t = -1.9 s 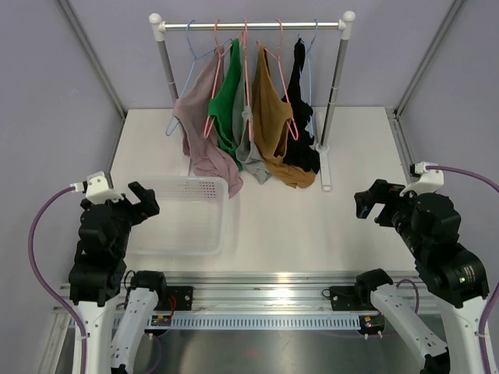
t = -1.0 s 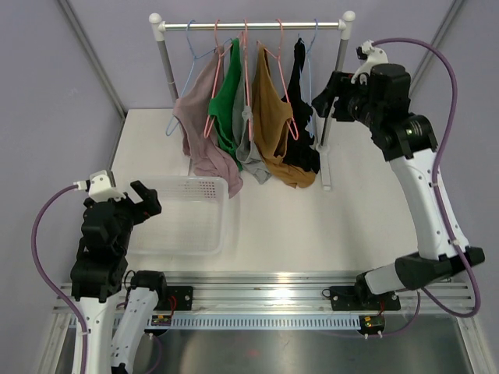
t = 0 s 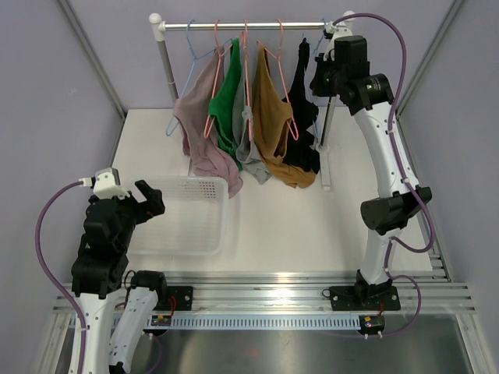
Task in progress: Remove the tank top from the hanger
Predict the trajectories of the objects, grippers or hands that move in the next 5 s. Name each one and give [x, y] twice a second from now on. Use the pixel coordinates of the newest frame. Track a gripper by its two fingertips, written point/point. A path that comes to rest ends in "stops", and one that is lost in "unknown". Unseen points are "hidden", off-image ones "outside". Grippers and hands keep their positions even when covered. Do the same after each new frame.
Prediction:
black tank top: [301, 121] [309, 117] [324, 149] [336, 180] [326, 210] [327, 212] [324, 212] [308, 209] [301, 227] [305, 223] [303, 231]
blue wire hanger: [314, 78] [337, 75] [356, 116] [374, 152] [343, 194] [335, 201] [335, 202] [328, 220] [330, 170] [349, 110] [346, 125]
robot's left gripper: [130, 200]/[159, 190] [132, 198]/[161, 190] [159, 172]/[185, 173] [233, 149]/[258, 167] [271, 139]/[299, 159] [280, 153]/[303, 169] [292, 162]/[293, 162] [245, 146]/[245, 146] [270, 183]/[270, 183] [277, 224]/[277, 225] [263, 221]/[275, 230]
robot's right gripper: [313, 85]/[313, 85] [333, 83]/[333, 83] [370, 134]/[370, 134] [395, 168]/[395, 168] [345, 207]/[345, 207] [341, 215]/[341, 215] [340, 217]/[340, 217] [341, 237]/[341, 237] [337, 205]/[337, 205] [343, 148]/[343, 148] [347, 162]/[347, 162]

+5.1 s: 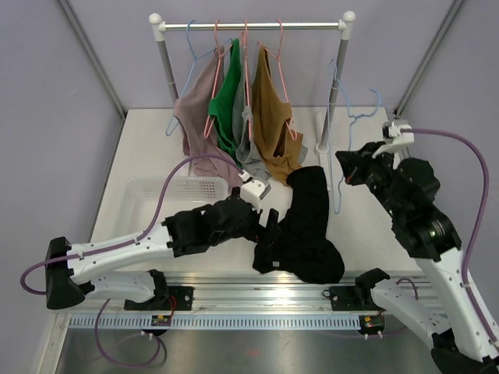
black tank top: [302, 234] [302, 234] [302, 234] [302, 234] [302, 234] [302, 234] [297, 233] [264, 222] [203, 202] [173, 222] [173, 221]
blue wire hanger: [345, 129] [319, 108] [307, 73] [313, 76] [316, 77] [314, 78] [315, 75] [314, 78] [316, 79] [314, 78] [310, 78]
robot's left gripper: [255, 214]/[279, 229] [210, 201]/[239, 212] [195, 210]/[224, 220] [202, 212]/[230, 222] [242, 212]/[269, 226] [289, 224]/[313, 239] [311, 240]/[311, 240] [283, 203]/[284, 203] [185, 173]/[185, 173] [146, 195]/[171, 191] [143, 198]/[175, 194]
robot's right gripper: [340, 152]/[340, 152] [316, 117]/[316, 117] [307, 83]/[307, 83] [306, 94]/[315, 93] [320, 100]/[353, 99] [340, 171]/[368, 166] [340, 191]/[364, 180] [343, 192]/[368, 180] [342, 190]/[367, 178] [314, 154]/[337, 149] [284, 110]/[306, 109]

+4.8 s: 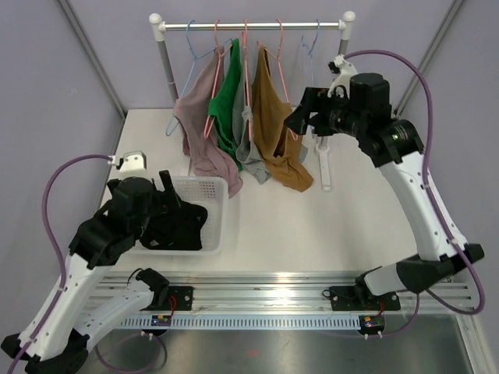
brown tank top: [277, 129] [277, 129] [277, 129] [282, 124] [301, 139] [316, 197] [321, 224] [320, 226] [314, 224] [311, 230] [310, 241]
pink wire hanger: [279, 80] [279, 80] [280, 80] [288, 66] [314, 102] [331, 172] [335, 202] [335, 206] [331, 212] [330, 204] [334, 138]
robot's left gripper: [141, 196]/[173, 190] [151, 200]/[181, 198] [158, 199]/[188, 199] [160, 200]/[190, 200] [167, 189]/[196, 190] [236, 170]/[264, 186] [269, 168]/[299, 182] [283, 172]/[283, 172] [268, 168]/[268, 168] [248, 172]/[248, 172] [293, 243]/[293, 243]
robot's right gripper: [287, 121]/[310, 120] [282, 90]/[298, 88] [283, 91]/[284, 91] [288, 81]/[289, 81] [317, 117]/[318, 117] [342, 191]/[342, 191] [338, 217]/[339, 216] [338, 217]/[338, 217] [335, 222]/[335, 221] [343, 238]/[343, 238] [329, 161]/[330, 161]

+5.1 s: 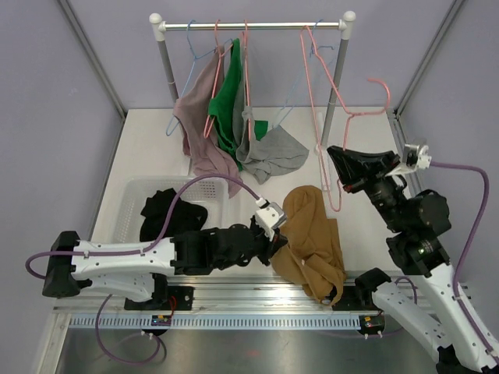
brown tank top: [310, 245] [304, 243] [304, 243] [304, 243] [304, 243] [304, 243] [302, 243] [285, 236] [228, 200] [173, 210] [180, 218]
pink wire hanger: [335, 115] [317, 119] [316, 106] [295, 79] [294, 79] [295, 79] [290, 79] stops
robot's left gripper: [287, 239]/[287, 239] [232, 205]/[262, 219] [199, 208]/[229, 223] [200, 210]/[229, 225] [207, 212]/[236, 226] [266, 223]/[292, 241] [297, 244]/[318, 261] [288, 236]/[288, 236] [211, 168]/[211, 168] [162, 184]/[168, 183] [140, 189]/[173, 186]
robot's right gripper: [332, 146]/[333, 145] [318, 134]/[318, 134] [312, 119]/[313, 119] [293, 88]/[294, 88] [287, 84]/[299, 85] [323, 107]/[354, 107] [354, 184]/[382, 175] [357, 193]/[384, 182] [360, 194]/[389, 181] [346, 174]/[373, 163] [278, 128]/[300, 125]

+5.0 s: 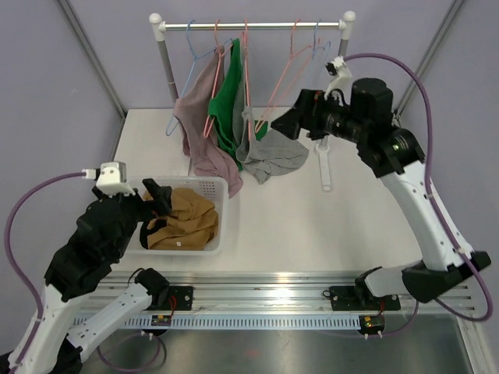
grey tank top: [259, 136] [259, 136] [260, 136] [264, 133] [269, 126] [276, 147] [294, 197] [296, 212] [296, 212] [293, 210] [286, 207]
pink wire hanger: [247, 80] [247, 80] [248, 80] [254, 76] [268, 63] [290, 108] [316, 186] [313, 209] [313, 209] [312, 218] [305, 224]
robot's left gripper: [138, 190]/[170, 187] [137, 197]/[168, 194] [143, 196]/[174, 194] [146, 196]/[177, 194] [147, 196]/[177, 194] [160, 191]/[189, 193] [204, 180]/[227, 191] [253, 180]/[280, 193] [273, 181]/[290, 189] [257, 179]/[257, 179] [233, 186]/[233, 186]
robot's right gripper: [274, 124]/[296, 122] [250, 81]/[267, 80] [245, 90]/[256, 89] [254, 89]/[254, 89] [268, 74]/[268, 74] [296, 120]/[296, 120] [326, 202]/[326, 202] [320, 219]/[320, 219] [319, 221]/[319, 221] [321, 232]/[321, 232] [326, 245]/[326, 245]

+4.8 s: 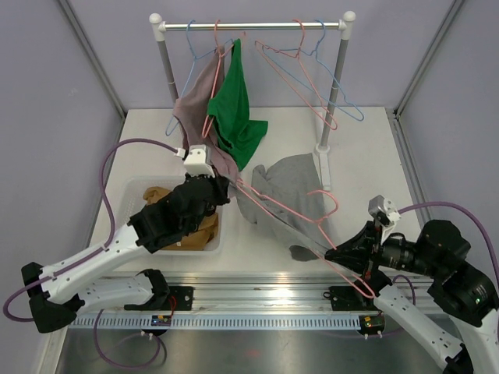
pink wire hanger: [297, 78] [294, 79] [294, 79] [295, 78] [296, 78] [301, 79] [310, 79] [305, 79] [295, 79] [302, 80] [293, 79]
grey tank top: [286, 206] [286, 209] [289, 217] [289, 223] [287, 224] [287, 224] [287, 224] [287, 224] [287, 224] [286, 223] [279, 216]
pink wire hanger: [310, 233] [295, 207] [316, 139] [313, 107] [282, 100] [288, 70] [293, 78] [298, 80] [294, 80] [295, 79] [290, 79]
robot's left gripper: [226, 178]/[226, 178] [234, 195]/[234, 195] [263, 236]/[263, 236] [227, 210]/[255, 221] [181, 205]/[212, 214] [173, 209]/[204, 219] [174, 209]/[205, 219] [195, 208]/[226, 218] [256, 223]/[281, 237] [283, 238]/[284, 238] [262, 191]/[262, 191]
robot's right gripper: [326, 253]/[326, 253] [316, 233]/[316, 233] [310, 173]/[310, 172] [313, 120]/[313, 120] [281, 119]/[281, 119] [284, 80]/[284, 80] [289, 91]/[290, 91] [288, 93]/[314, 97] [325, 165]/[349, 159] [329, 202]/[350, 190] [333, 209]/[354, 196]

